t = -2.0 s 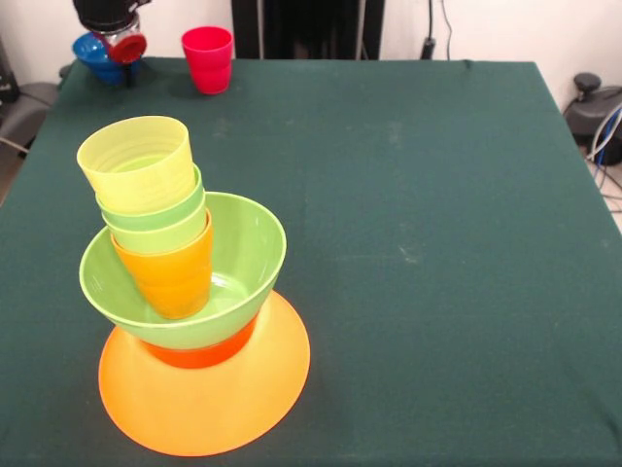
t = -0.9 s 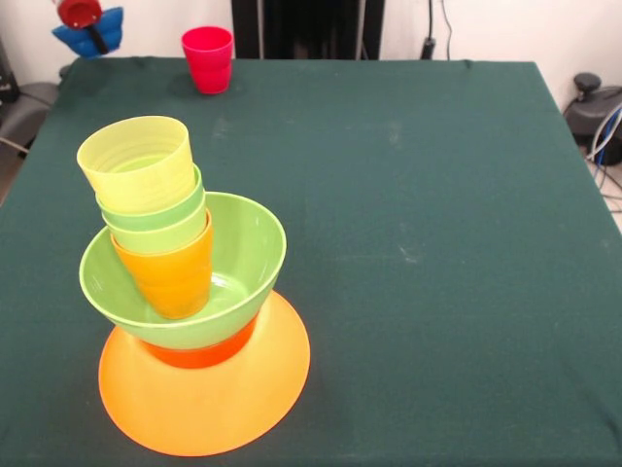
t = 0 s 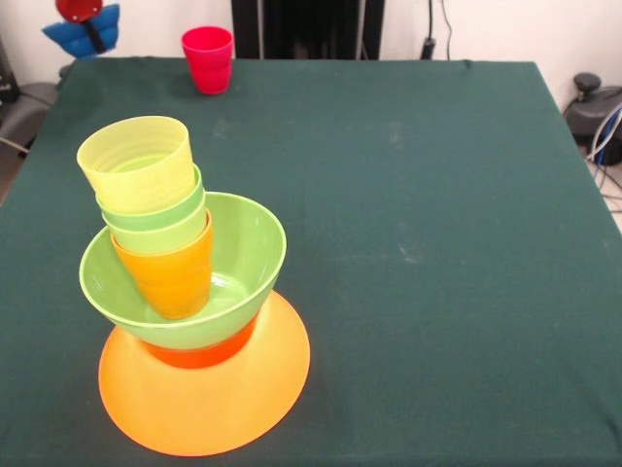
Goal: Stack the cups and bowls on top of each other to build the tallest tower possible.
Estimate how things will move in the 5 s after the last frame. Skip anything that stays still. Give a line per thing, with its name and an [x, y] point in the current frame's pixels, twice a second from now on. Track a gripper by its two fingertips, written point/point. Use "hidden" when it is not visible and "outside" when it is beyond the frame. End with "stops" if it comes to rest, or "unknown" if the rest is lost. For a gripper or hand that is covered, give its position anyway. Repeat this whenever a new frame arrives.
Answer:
blue bowl: [84, 31] [97, 50] [83, 72] [59, 63] [35, 28] [20, 5] [2, 0] [0, 0] [1, 6] [12, 42] [41, 98]
gripper: [99, 50]/[99, 50] [118, 63]/[118, 63] [112, 90]/[112, 90] [89, 92]/[89, 92] [65, 41]/[65, 41] [44, 7]/[44, 7] [18, 11]/[18, 11] outside [14, 13]/[14, 13] [31, 66]/[31, 66] [71, 128]/[71, 128]

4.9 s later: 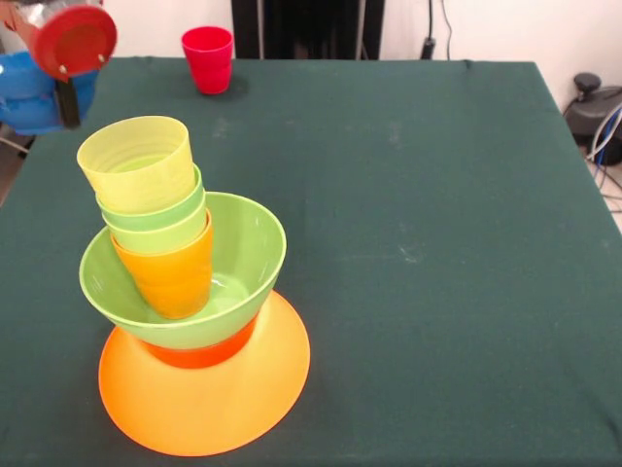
blue bowl: [36, 92] [55, 115] [59, 113] [60, 104] [62, 82] [50, 52] [18, 16] [9, 4] [33, 31] [66, 79] [78, 86]
gripper: [68, 125]/[68, 125] [97, 147]/[97, 147] [101, 144]/[101, 144] [102, 141]/[102, 141] [107, 120]/[107, 120] [98, 82]/[98, 82] [52, 50]/[52, 50] [32, 24]/[32, 24] [66, 66]/[66, 66] [106, 120]/[106, 120] [120, 125]/[120, 125]

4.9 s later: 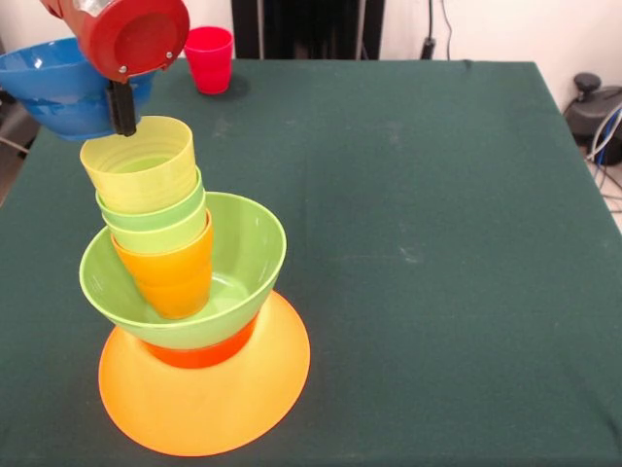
blue bowl: [75, 87] [88, 86] [98, 86] [78, 90] [77, 105] [103, 112] [115, 107] [115, 104] [105, 98] [101, 95] [100, 92]
gripper: [117, 126]/[117, 126] [139, 126]/[139, 126] [149, 126]/[149, 126] [122, 129]/[122, 129] [113, 145]/[113, 145] [151, 155]/[151, 155] [169, 150]/[169, 150] [165, 147]/[165, 147] [154, 142]/[154, 142] [148, 137]/[148, 137] [147, 136]/[147, 136]

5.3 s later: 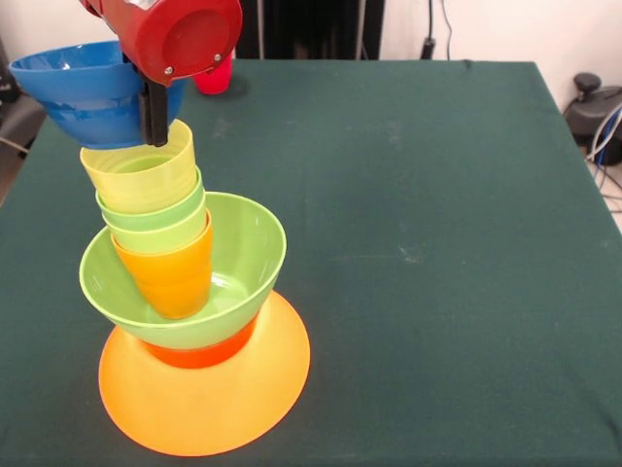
blue bowl: [100, 91] [108, 90] [101, 87] [95, 89] [97, 95] [108, 100] [121, 107] [123, 119] stops
gripper: [147, 136]/[147, 136] [155, 133]/[155, 133] [148, 129]/[148, 129] [142, 133]/[142, 133] [141, 138]/[141, 138] [155, 144]/[155, 144] [173, 149]/[173, 149] [188, 172]/[158, 137] [177, 171]/[144, 131] [174, 167]/[140, 126] [170, 163]/[137, 122]

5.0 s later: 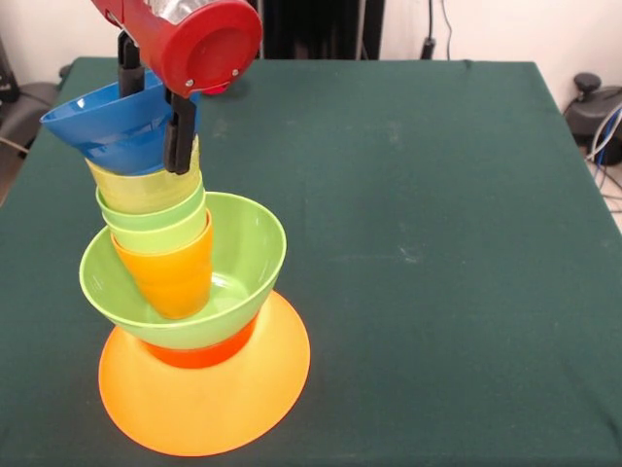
gripper: [170, 164]/[137, 123] [181, 161]/[147, 120] [177, 161]/[144, 120] [177, 161]/[144, 120] [180, 160]/[147, 120] [200, 164]/[165, 124] [220, 174]/[184, 135] [219, 179]/[183, 139] [193, 172]/[159, 131] [187, 164]/[154, 123] [198, 137]/[163, 96]

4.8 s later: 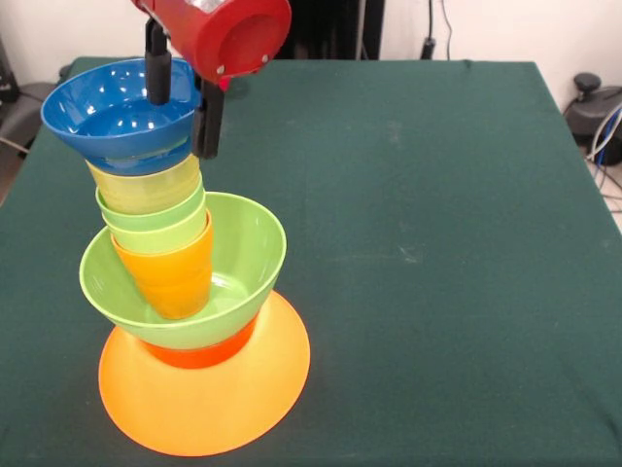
gripper: [197, 151]/[163, 110] [202, 67]/[165, 28] outside outside [261, 29]/[232, 7] [266, 57]/[241, 36] [272, 59]/[250, 40] [268, 52]/[249, 34] [239, 50]/[222, 33] [210, 60]/[194, 44] [217, 55]/[202, 39]

